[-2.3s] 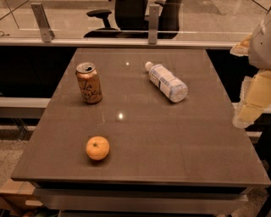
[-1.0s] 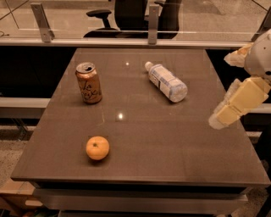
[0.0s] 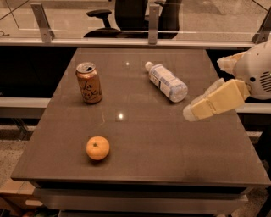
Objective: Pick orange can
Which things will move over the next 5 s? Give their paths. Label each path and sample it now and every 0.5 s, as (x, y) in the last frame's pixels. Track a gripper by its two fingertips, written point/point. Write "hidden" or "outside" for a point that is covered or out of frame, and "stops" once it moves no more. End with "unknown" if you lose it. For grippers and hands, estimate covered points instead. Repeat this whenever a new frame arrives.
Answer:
robot gripper with cream fingers: (186, 114)/(219, 62) (182, 120)/(218, 63) (170, 123)/(213, 67) (154, 124)/(202, 71) (139, 119)/(186, 72) (131, 113)/(176, 70) (122, 109)/(164, 68) (112, 106)/(152, 67) (103, 103)/(140, 65) (98, 101)/(133, 64) (93, 100)/(126, 64)

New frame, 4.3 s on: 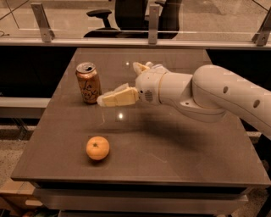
orange La Croix can: (89, 83) (89, 83) (89, 83) (89, 83) (89, 83) (89, 83) (89, 83) (88, 84) (87, 82) (87, 79) (86, 72)
robot gripper with cream fingers: (99, 101)/(135, 64) (95, 100)/(129, 64) (90, 99)/(122, 63) (84, 99)/(115, 62) (78, 99)/(107, 61) (73, 99)/(101, 61) (73, 93)/(93, 64) (74, 85)/(85, 68) (74, 82)/(84, 67) (74, 78)/(83, 63) (73, 71)/(83, 56)

